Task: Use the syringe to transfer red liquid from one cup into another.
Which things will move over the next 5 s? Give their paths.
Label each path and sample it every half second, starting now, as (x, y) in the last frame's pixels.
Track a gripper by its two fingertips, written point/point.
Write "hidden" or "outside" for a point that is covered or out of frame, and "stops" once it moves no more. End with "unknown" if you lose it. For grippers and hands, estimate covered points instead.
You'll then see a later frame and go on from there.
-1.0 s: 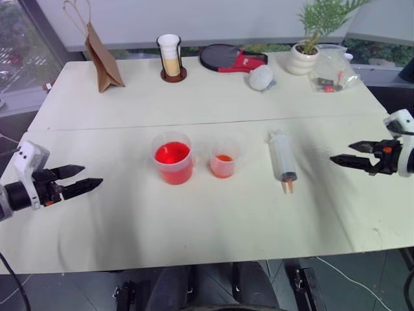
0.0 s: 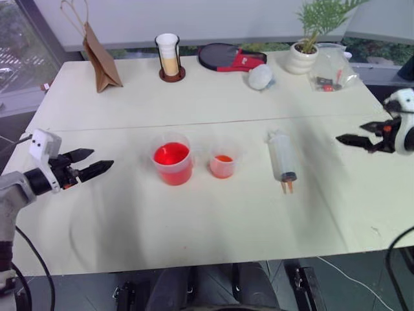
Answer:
clear plastic syringe: (283, 157) (283, 157) (283, 157) (280, 127) (236, 27) (172, 92) (161, 114) (155, 127) (160, 121) (162, 108) (161, 103)
left gripper: (94, 151)/(114, 162) (122, 126)/(136, 149) (144, 119)/(155, 148) (140, 115)/(152, 143) (116, 86)/(133, 109) (106, 81)/(123, 105) (108, 64)/(126, 97) (135, 67)/(148, 98) (154, 76)/(160, 87) (157, 59)/(162, 67) (140, 57)/(146, 74)
right gripper: (360, 126)/(336, 137) (317, 134)/(303, 143) (283, 143)/(274, 152) (278, 133)/(270, 150) outside (177, 75)/(158, 90) (164, 99)/(147, 115) (158, 113)/(142, 130) (164, 107)/(146, 122) (167, 98)/(148, 112) (167, 95)/(148, 110)

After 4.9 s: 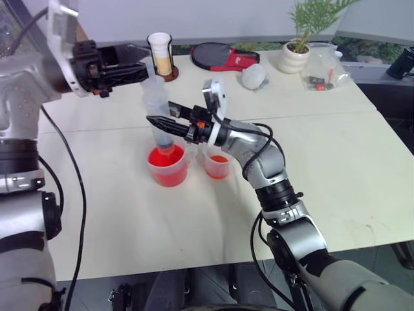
clear plastic syringe: (158, 110) (171, 78) (219, 74) (228, 89) (227, 96) (228, 100) (228, 107) (228, 112) (275, 34) (302, 141) (295, 147)
left gripper: (151, 52)/(155, 70) (98, 78)/(107, 92) (136, 64)/(144, 79) (188, 37)/(194, 57) (225, 33)/(227, 51) (234, 48)/(235, 55) (233, 60)/(234, 67) (235, 67)/(235, 76) (169, 52)/(174, 64) (188, 133)/(191, 156) (171, 122)/(177, 144)
right gripper: (164, 102)/(146, 117) (178, 66)/(157, 80) (227, 62)/(207, 73) (235, 80)/(216, 91) (233, 88)/(214, 99) (235, 90)/(216, 101) (235, 94)/(216, 106) (235, 98)/(217, 110) (296, 3)/(279, 0) (299, 121)/(290, 128) (297, 118)/(288, 124)

